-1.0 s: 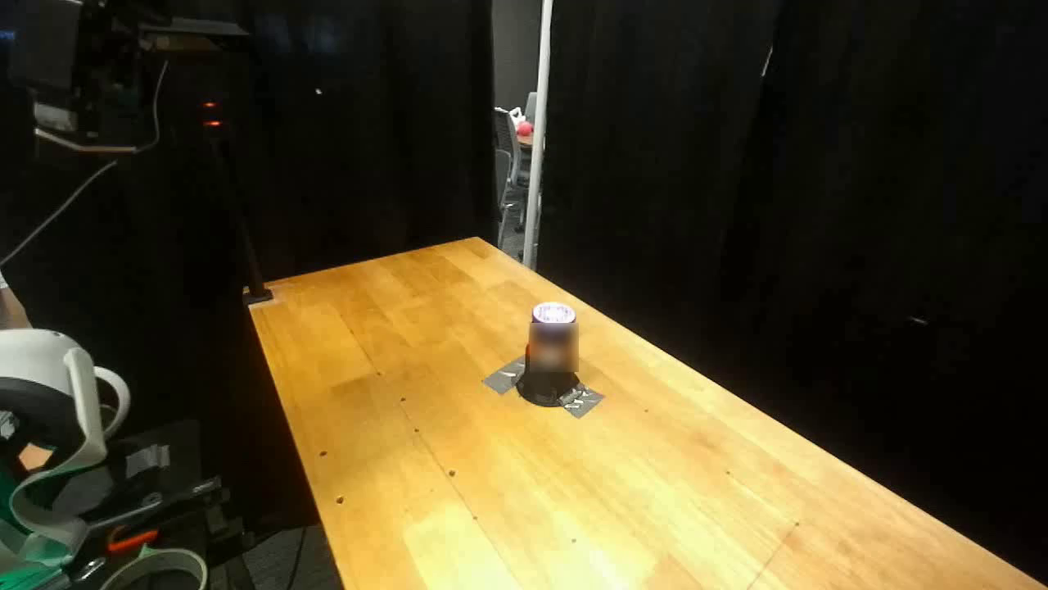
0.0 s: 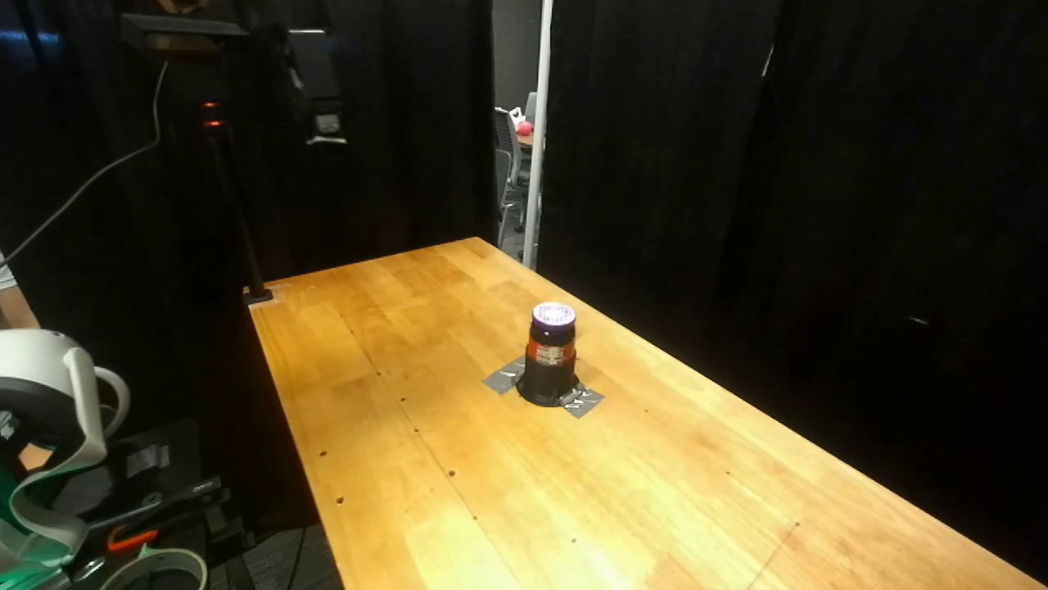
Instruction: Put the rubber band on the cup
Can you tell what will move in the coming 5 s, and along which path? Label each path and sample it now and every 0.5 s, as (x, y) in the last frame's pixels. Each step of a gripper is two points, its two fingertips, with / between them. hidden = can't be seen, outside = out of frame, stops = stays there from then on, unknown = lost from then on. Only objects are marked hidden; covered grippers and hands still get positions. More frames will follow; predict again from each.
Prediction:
thin tan rubber band: (326, 141) (415, 195) (505, 249) (558, 293) (571, 321) (569, 329) (560, 326) (552, 323) (547, 328) stops
black robot gripper: (339, 139)/(313, 139) (427, 197)/(403, 189) (515, 255)/(494, 239) (568, 301)/(546, 283) (583, 329)/(562, 310) (579, 339)/(562, 316) (568, 335)/(554, 313) (555, 332)/(544, 310) (536, 341)/(530, 318) (515, 345)/(513, 323) (508, 333)/(503, 315)

